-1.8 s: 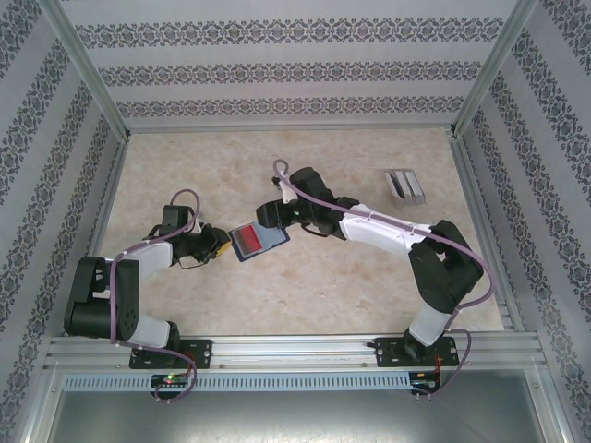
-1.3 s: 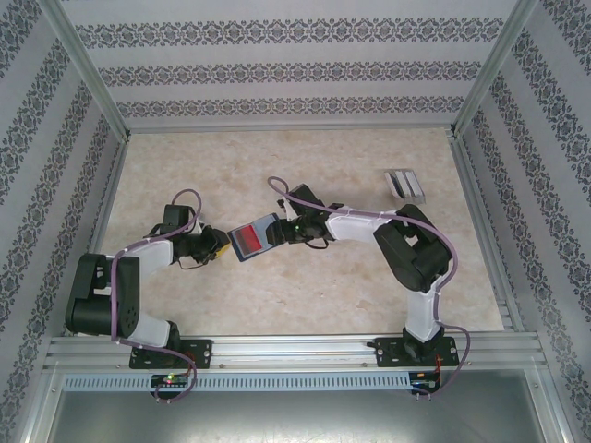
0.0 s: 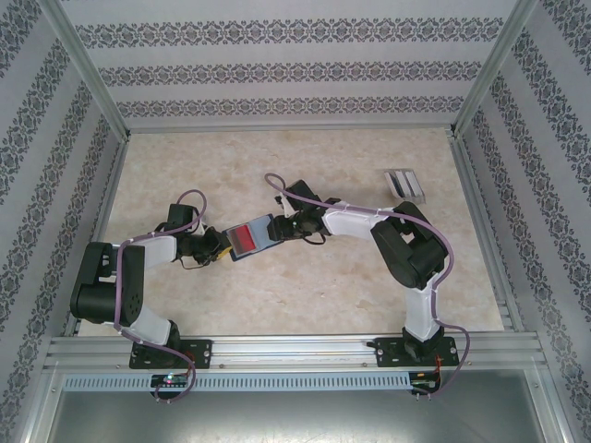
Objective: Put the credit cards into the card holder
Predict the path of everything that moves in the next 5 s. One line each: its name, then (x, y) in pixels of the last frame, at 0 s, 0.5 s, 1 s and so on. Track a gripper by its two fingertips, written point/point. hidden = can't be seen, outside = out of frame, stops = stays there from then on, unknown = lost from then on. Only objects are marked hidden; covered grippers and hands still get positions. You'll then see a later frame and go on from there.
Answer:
dark blue card holder: (253, 237) (253, 237) (253, 237) (253, 237) (252, 237) (260, 238) (274, 240) (287, 242) (297, 246) stops
red credit card: (244, 238) (244, 238) (244, 238) (243, 239) (243, 239) (251, 240) (264, 241) (278, 242) (288, 246) stops
robot's left gripper: (229, 249)/(231, 246) (229, 249)/(232, 246) (229, 249)/(232, 246) (215, 240)/(222, 233) (206, 234)/(215, 226) (220, 237)/(228, 231) (231, 234)/(240, 230) (261, 233)/(269, 233) (259, 230)/(268, 231) (244, 225)/(255, 225) (246, 228)/(255, 228)
robot's right gripper: (271, 234)/(282, 233) (265, 236)/(277, 234) (264, 237)/(274, 236) (249, 240)/(258, 238) (232, 250)/(242, 248) (280, 205)/(294, 202) (379, 181)/(402, 183) (401, 184)/(421, 186) (401, 182)/(420, 181) (408, 183)/(426, 180) (413, 181)/(429, 179)

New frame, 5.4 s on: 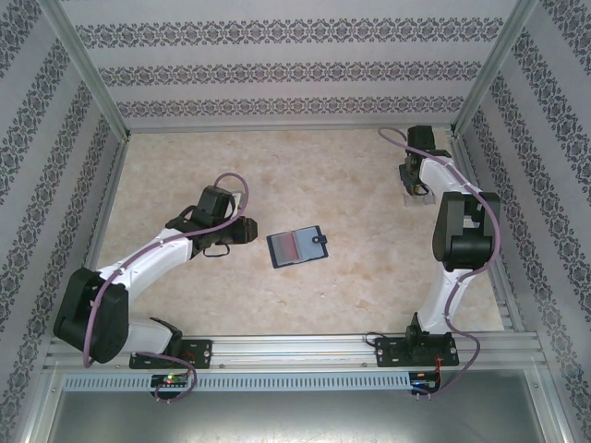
orange credit card: (411, 186) hidden hidden hidden (308, 242) stops
robot's left gripper: (247, 231)/(255, 231) (249, 235)/(257, 235) (253, 240)/(260, 239) (262, 247)/(269, 246) (271, 253)/(277, 252) (271, 252)/(276, 252) (272, 251)/(274, 251) stops
robot's right gripper: (416, 179)/(427, 178) (418, 179)/(418, 179) (410, 169)/(411, 169) (344, 219)/(344, 219) (315, 236)/(315, 236) (313, 241)/(313, 241) (321, 244)/(321, 244) (317, 243)/(318, 243) (317, 241)/(317, 241) (318, 243)/(318, 243) (321, 247)/(321, 247)

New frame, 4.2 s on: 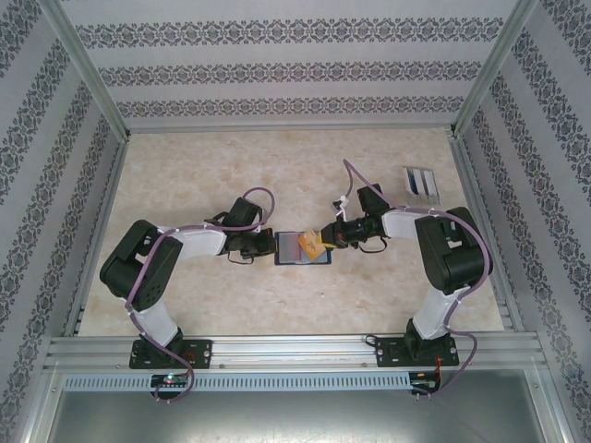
orange credit card: (312, 245) (311, 244) (309, 244) (306, 243) (300, 243) (297, 247) (295, 247) (296, 246) (290, 244) (293, 248) hidden
robot's right gripper: (317, 241)/(317, 242) (320, 245)/(320, 245) (319, 247)/(319, 247) (314, 239)/(314, 240) (303, 241)/(304, 242) (303, 243)/(303, 243) (302, 243)/(302, 243) (305, 241)/(305, 241) (294, 239)/(296, 240) (305, 235)/(312, 240) (317, 237)/(335, 237)

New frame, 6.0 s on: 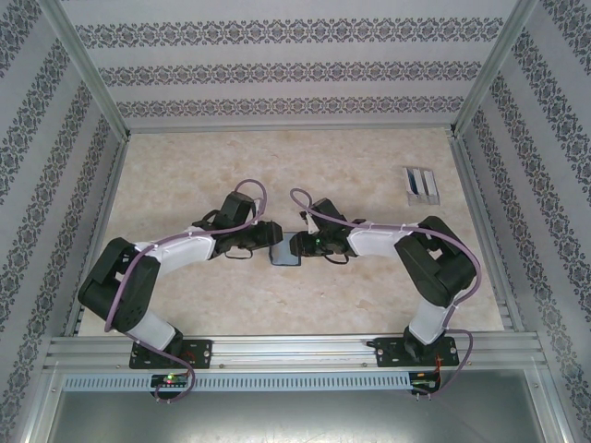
dark blue card holder: (285, 249) (281, 250) (278, 249) (275, 250) (273, 249) (272, 250) (270, 250) (270, 250) (270, 250) (271, 248) (274, 245)
robot's left gripper: (272, 239)/(282, 237) (275, 240)/(284, 239) (276, 242)/(284, 240) (280, 242)/(285, 241) (281, 242)/(289, 240) (260, 234)/(267, 230) (253, 251)/(258, 249) (254, 251)/(261, 249) (255, 250)/(262, 248) (258, 249)/(263, 247) (260, 248)/(263, 246)
robot's right gripper: (292, 249)/(302, 249) (293, 243)/(304, 244) (308, 243)/(317, 244) (305, 241)/(308, 241) (296, 239)/(302, 241) (285, 244)/(297, 246) (276, 249)/(290, 249) (287, 248)/(293, 248) (287, 250)/(300, 248) (288, 246)/(301, 244) (302, 237)/(313, 237)

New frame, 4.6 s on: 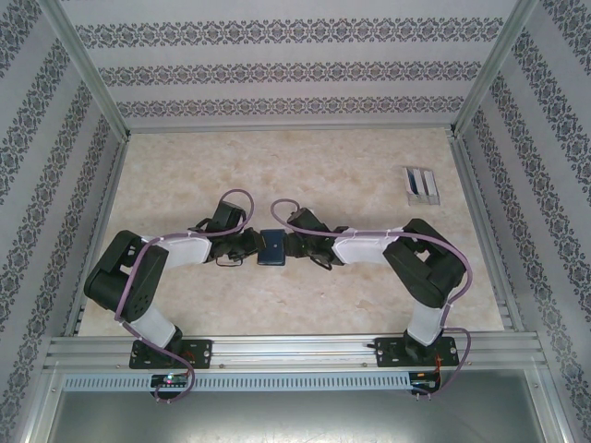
dark blue card holder: (272, 247) (275, 245) (277, 241) (278, 235) stops
robot's right gripper: (290, 243)/(302, 242) (299, 241)/(312, 239) (293, 247)/(305, 236) (292, 235)/(296, 231) (304, 226)/(306, 225) (291, 232)/(302, 227) (286, 222)/(297, 219) (283, 223)/(294, 219) (291, 225)/(298, 223) (292, 219)/(297, 218) (288, 222)/(295, 220)

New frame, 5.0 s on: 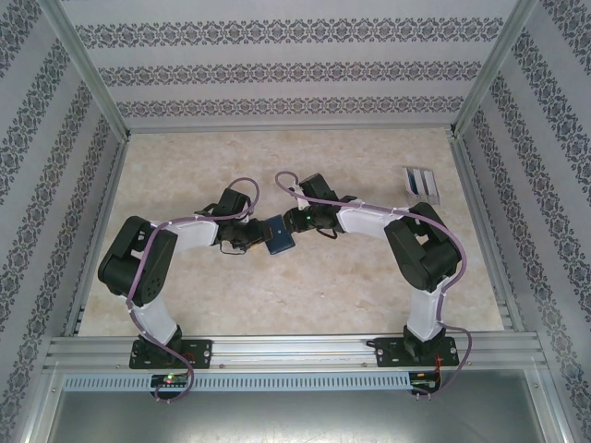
dark blue card holder: (277, 234) (277, 234) (277, 234) (277, 234) (277, 234) (277, 234) (277, 234) (277, 234) (278, 235) (280, 235) (287, 241)
robot's left gripper: (260, 243)/(269, 239) (260, 243)/(269, 239) (260, 243)/(269, 239) (261, 242)/(269, 239) (262, 242)/(268, 239) (263, 241)/(269, 239) (264, 242)/(269, 239) (264, 242)/(269, 239) (265, 242)/(269, 240) (266, 241)/(270, 238) (249, 237)/(254, 233)
robot's right gripper: (288, 222)/(295, 220) (290, 220)/(293, 220) (290, 220)/(290, 220) (287, 223)/(287, 223) (282, 227)/(282, 227) (279, 225)/(279, 225) (278, 227)/(278, 227) (278, 228)/(278, 228) (277, 231)/(278, 231) (280, 229)/(280, 228) (283, 230)/(291, 228)

